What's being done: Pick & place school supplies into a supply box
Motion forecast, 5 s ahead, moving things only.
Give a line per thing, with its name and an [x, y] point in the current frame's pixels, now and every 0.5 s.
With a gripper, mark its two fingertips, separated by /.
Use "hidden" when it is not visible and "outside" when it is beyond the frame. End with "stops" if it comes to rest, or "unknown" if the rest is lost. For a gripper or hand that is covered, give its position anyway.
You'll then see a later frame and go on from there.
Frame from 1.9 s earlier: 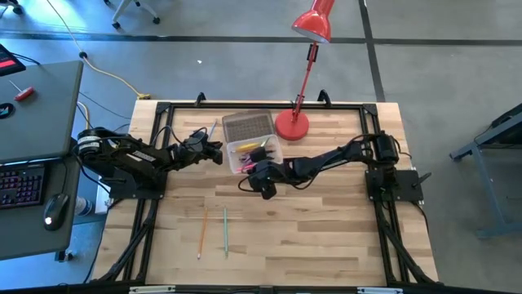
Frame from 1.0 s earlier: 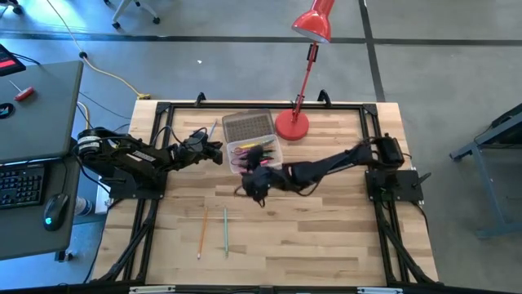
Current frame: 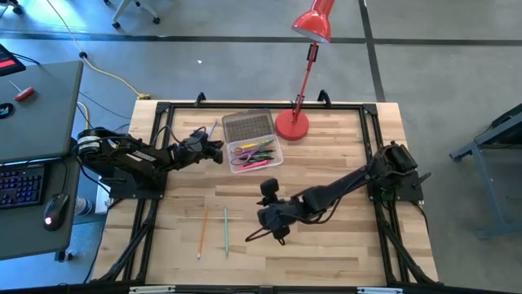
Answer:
robot's left gripper: [221, 142]/[224, 143] [220, 129]/[223, 131] [208, 138]/[212, 140] [207, 137]/[210, 139] [211, 139]/[215, 141] [202, 138]/[212, 143] [194, 143]/[203, 146] [197, 143]/[206, 147] [196, 144]/[205, 147] [205, 140]/[208, 141] [212, 137]/[213, 137]

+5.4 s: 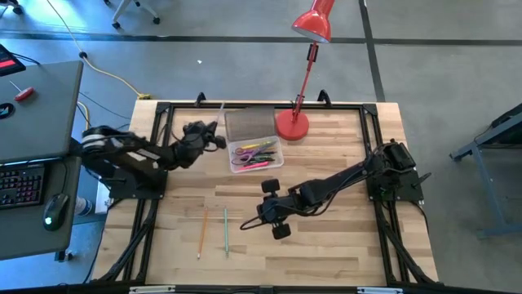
light blue pen: [216, 123] [234, 134] [252, 155] [257, 158] stops
orange pencil: [202, 234] [202, 234] [202, 234] [202, 234] [202, 234] [202, 234] [202, 234] [205, 230] [217, 212] [225, 200] [226, 199]
robot's left gripper: [216, 123]/[217, 123] [231, 137]/[232, 137] [248, 157]/[249, 159] [251, 154]/[253, 158] [233, 160]/[235, 165] [204, 218]/[207, 222] [201, 229]/[206, 231] [203, 223]/[207, 225] [216, 207]/[216, 207] [226, 192]/[230, 195] [222, 195]/[227, 198]
robot's right gripper: [262, 214]/[261, 209] [270, 223]/[268, 218] [276, 219]/[275, 213] [276, 219]/[275, 213] [273, 219]/[272, 214] [271, 218]/[270, 212] stops

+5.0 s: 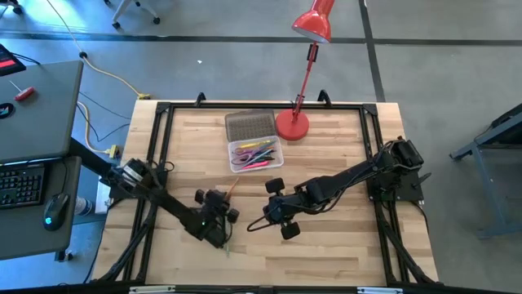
orange pencil: [226, 199] [226, 198] [225, 195] [230, 182] [243, 161] [254, 144] stops
robot's left gripper: [222, 195]/[227, 197] [222, 199]/[226, 201] [220, 196]/[221, 197] [242, 172]/[242, 173] [250, 148]/[252, 150] [252, 149]/[255, 154] [227, 165]/[230, 168] [196, 213]/[198, 214] [184, 221]/[186, 221] stops
robot's right gripper: [269, 215]/[267, 210] [269, 216]/[267, 211] [272, 228]/[270, 223] [275, 237]/[273, 232] [275, 237]/[272, 232] [265, 238]/[262, 233] [257, 235]/[255, 230] [247, 241]/[244, 236] [235, 249]/[231, 245] [232, 249]/[227, 247] [235, 243]/[231, 241]

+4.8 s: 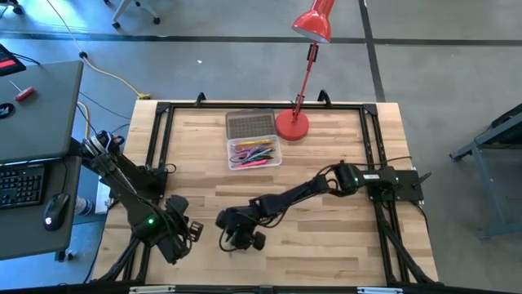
clear supply box with gray lid: [253, 140] [253, 140] [253, 140] [253, 140] [253, 140] [253, 140] [253, 141] [252, 146] [246, 167] [247, 176] [247, 176]
light blue pen: [255, 156] [255, 156] [255, 156] [255, 156] hidden hidden hidden hidden hidden hidden [254, 190]
orange pencil: [253, 144] [253, 144] [253, 144] [253, 144] [253, 144] hidden hidden [252, 151] [249, 172] [250, 180] [250, 180]
mint green pencil: [229, 232] [232, 232] [232, 232] hidden hidden hidden hidden hidden hidden [257, 194] [257, 194]
purple-handled scissors: [250, 151] [250, 151] [250, 151] [250, 151] hidden [250, 151] [250, 153] [250, 159] [247, 181] [249, 189] [249, 189]
robot's left gripper: [185, 221]/[186, 222] [185, 222]/[186, 222] [186, 222]/[187, 222] [187, 221]/[188, 221] [190, 218]/[192, 218] [193, 215]/[195, 215] [195, 213]/[197, 214] [196, 214]/[198, 215] [196, 199]/[198, 200] [194, 168]/[194, 168] [204, 139]/[204, 140]
robot's right gripper: [232, 244]/[228, 242] [240, 244]/[238, 243] [239, 243]/[238, 243] [234, 228]/[234, 228] [237, 162]/[237, 162] [245, 152]/[245, 152] [247, 156]/[247, 155] [248, 169]/[247, 164] [249, 193]/[247, 188] [250, 198]/[248, 194] [251, 201]/[250, 196]

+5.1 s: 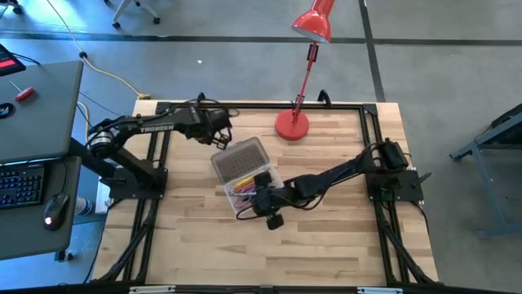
clear supply box with gray lid: [247, 176] [247, 176] [250, 177] [255, 177] [258, 179] [261, 182] [259, 189] [265, 187] stops
orange pencil: [250, 180] [250, 180] [253, 182] [257, 182] [258, 182] hidden [257, 190] [260, 191] stops
mint green pencil: [257, 194] [257, 194] [259, 196] [261, 195] [262, 195] hidden [249, 205] [252, 208] stops
robot's left gripper: [207, 138]/[208, 138] [213, 148]/[213, 148] [228, 150]/[228, 150] [236, 150]/[236, 150] [246, 172]/[246, 172] [251, 191]/[251, 191] [249, 179]/[249, 179] [237, 207]/[237, 207] [232, 216]/[232, 216] [235, 206]/[235, 206] [238, 201]/[238, 201]
robot's right gripper: [254, 205]/[253, 200] [265, 221]/[265, 220] [271, 205]/[271, 205] [272, 205]/[272, 205] [270, 204]/[270, 204] [268, 205]/[268, 205] [263, 223]/[263, 223] [275, 198]/[275, 198] [306, 164]/[306, 164] [306, 156]/[306, 156] [295, 164]/[295, 164]

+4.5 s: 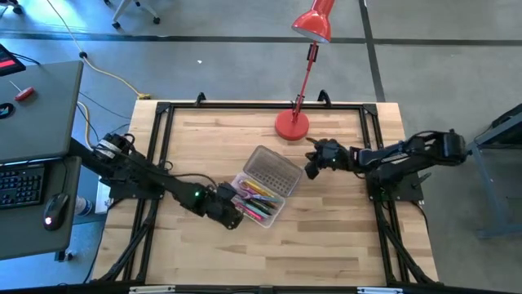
robot's left gripper: [235, 206]/[235, 206] [238, 201]/[238, 201] [237, 203]/[237, 203] [238, 198]/[239, 198] [238, 194]/[238, 194] [244, 185]/[244, 185] [247, 187]/[247, 187] [249, 193]/[249, 193] [255, 189]/[255, 189] [241, 186]/[241, 186] [243, 187]/[243, 188]
robot's right gripper: [306, 156]/[306, 156] [295, 164]/[295, 164] [283, 163]/[283, 163] [267, 176]/[267, 176] [270, 188]/[270, 188] [278, 194]/[278, 194] [283, 207]/[283, 207] [295, 186]/[295, 186] [290, 196]/[290, 196] [295, 189]/[295, 189] [296, 181]/[296, 181]

